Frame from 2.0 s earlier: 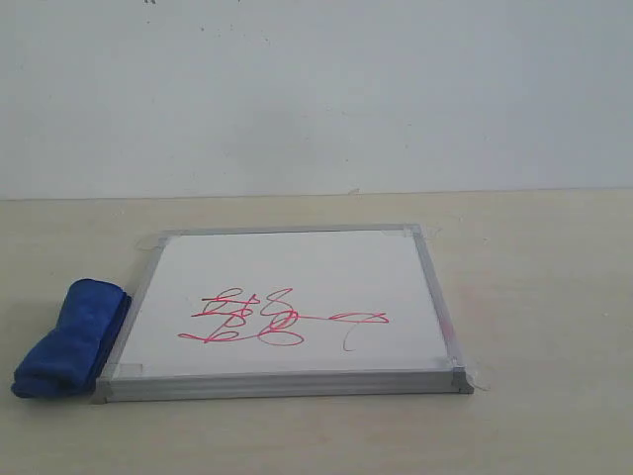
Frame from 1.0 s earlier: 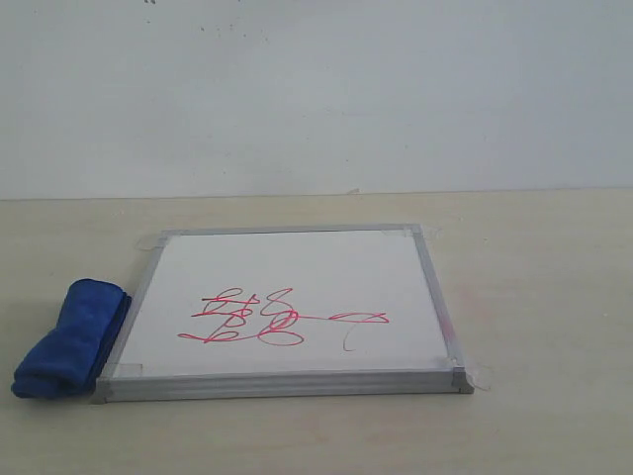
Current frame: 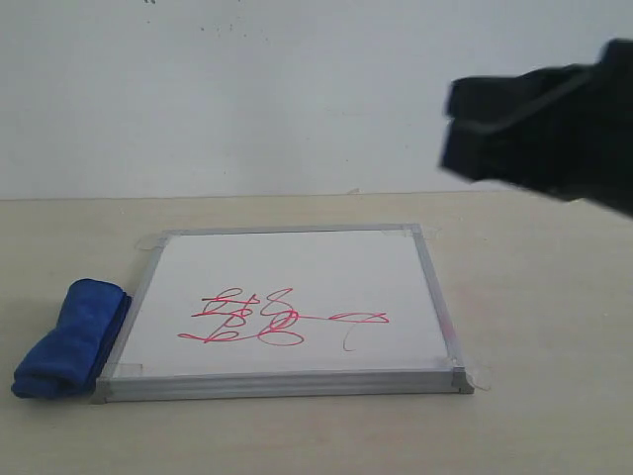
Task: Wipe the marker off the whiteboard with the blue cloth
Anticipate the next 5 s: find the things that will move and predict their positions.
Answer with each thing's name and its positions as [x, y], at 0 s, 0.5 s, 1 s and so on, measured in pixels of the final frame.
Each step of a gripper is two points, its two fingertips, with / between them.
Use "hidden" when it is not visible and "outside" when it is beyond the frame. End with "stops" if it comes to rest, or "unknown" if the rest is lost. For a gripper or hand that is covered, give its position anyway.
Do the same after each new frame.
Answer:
robot's right gripper: [446, 95]/[446, 95] [95, 199]/[95, 199] [19, 196]/[19, 196] [7, 246]/[7, 246] [30, 323]/[59, 323] [31, 324]/[103, 340] [31, 321]/[96, 342] [28, 334]/[93, 352] [32, 335]/[91, 351] [35, 337]/[90, 352] [63, 359]/[77, 364]

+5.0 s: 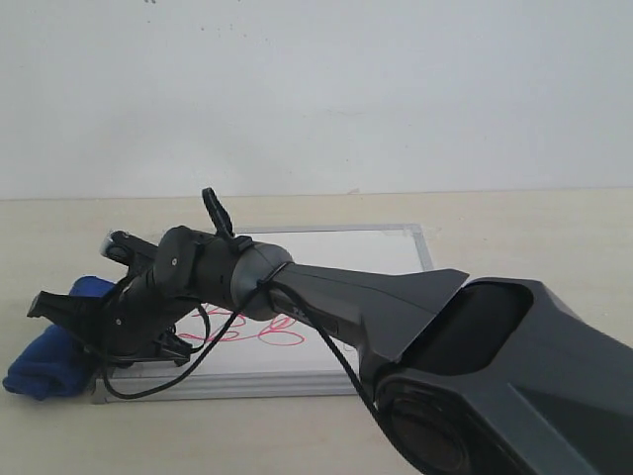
blue cloth: [67, 338] [59, 329] [99, 269] [198, 304] [212, 321] [208, 323] [209, 321] [191, 323] [216, 308] [248, 296] [203, 312]
robot's right gripper: [63, 359]/[77, 364] [56, 333]/[58, 333] [98, 265]/[100, 265] [196, 293]/[198, 292] [214, 329]/[216, 328] [196, 335]/[234, 323] [175, 303]/[229, 291] [183, 337]/[212, 334] [186, 339]/[199, 336] [253, 300]/[264, 296] [164, 341]/[177, 338]

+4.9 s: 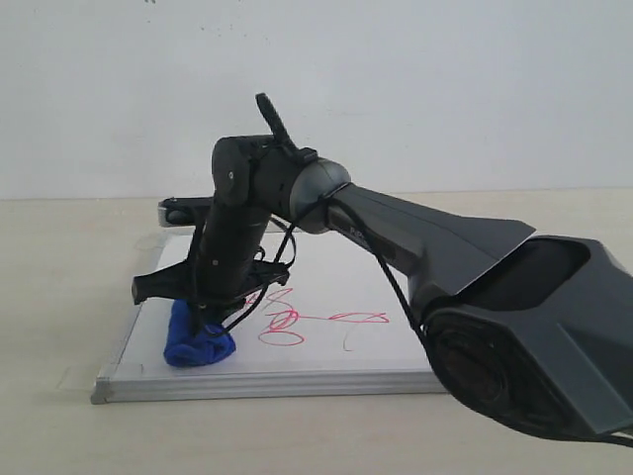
blue cloth: [202, 319] [208, 283] [168, 309] [227, 288] [243, 284] [250, 279] [222, 267] [195, 255] [204, 255] [214, 258] [202, 265]
robot's right gripper: [189, 334]/[202, 331] [194, 292]/[206, 293] [165, 321]/[178, 320] [196, 297]/[209, 298] [210, 298]/[222, 298] [254, 296]/[265, 294] [227, 292]/[238, 291] [207, 281]/[219, 281] [196, 268]/[208, 268] [248, 275]/[259, 271] [174, 290]/[186, 289]

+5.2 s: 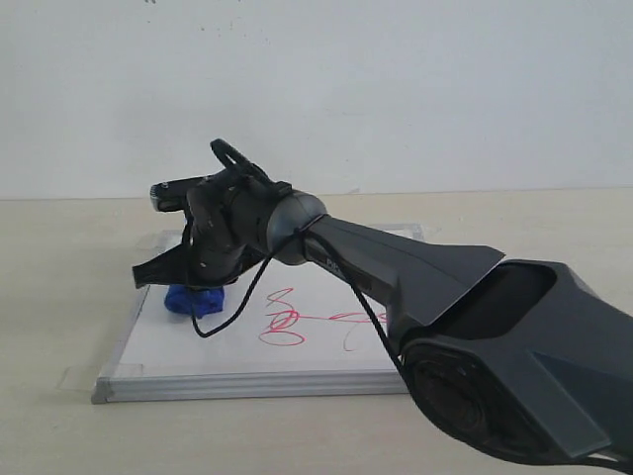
blue cloth: [201, 271] [202, 278] [203, 285] [222, 294] [230, 289] [239, 302] [247, 314] [255, 320] [266, 295] [285, 276] [312, 268]
robot's right gripper: [199, 289]/[211, 286] [224, 285]/[235, 281] [198, 311]/[209, 307] [222, 310]/[233, 305] [229, 309]/[241, 305] [314, 323]/[325, 319] [281, 331]/[293, 329] [287, 350]/[298, 343] [338, 330]/[349, 326] [237, 293]/[248, 293] [279, 273]/[289, 272]

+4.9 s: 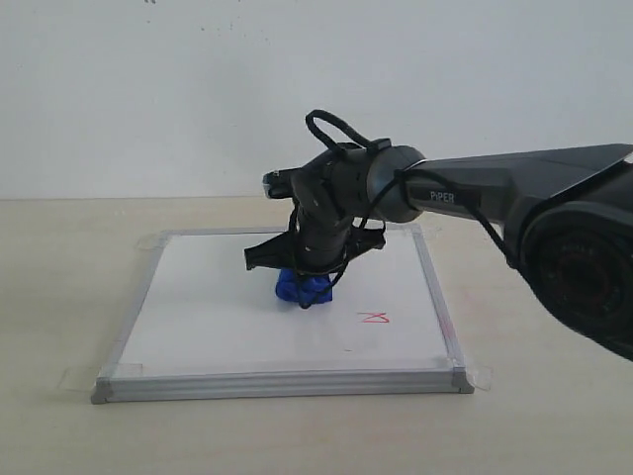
blue cloth: [307, 265] [333, 277] [359, 288] [372, 306] [378, 327] [377, 322] [377, 318] [424, 253] [487, 226] [494, 257] [492, 283]
robot's right gripper: [301, 277]/[311, 275] [255, 290]/[266, 289] [345, 315]/[355, 310] [419, 323]/[428, 317] [369, 366]/[378, 357] [302, 367]/[311, 360] [370, 341]/[381, 339] [413, 270]/[424, 267] [534, 265]/[548, 263] [498, 291]/[510, 289] [493, 305]/[504, 301]

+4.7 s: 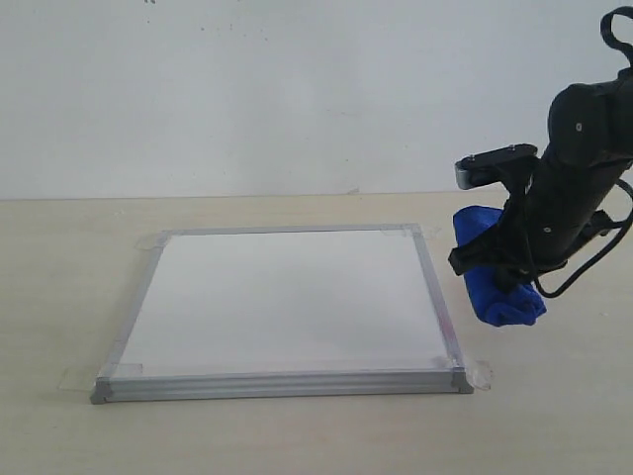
blue cloth: [497, 267] [490, 291] [483, 303] [482, 306] [484, 311] [485, 316] [486, 319] stops
robot's right gripper: [495, 286]/[506, 283] [490, 321]/[500, 318] [479, 322]/[489, 319] [478, 321]/[488, 319] [484, 340]/[494, 337] [484, 340]/[494, 336] [482, 339]/[492, 336] [465, 321]/[507, 310] [489, 343]/[489, 343] [491, 282]/[492, 282] [598, 456]/[598, 456]

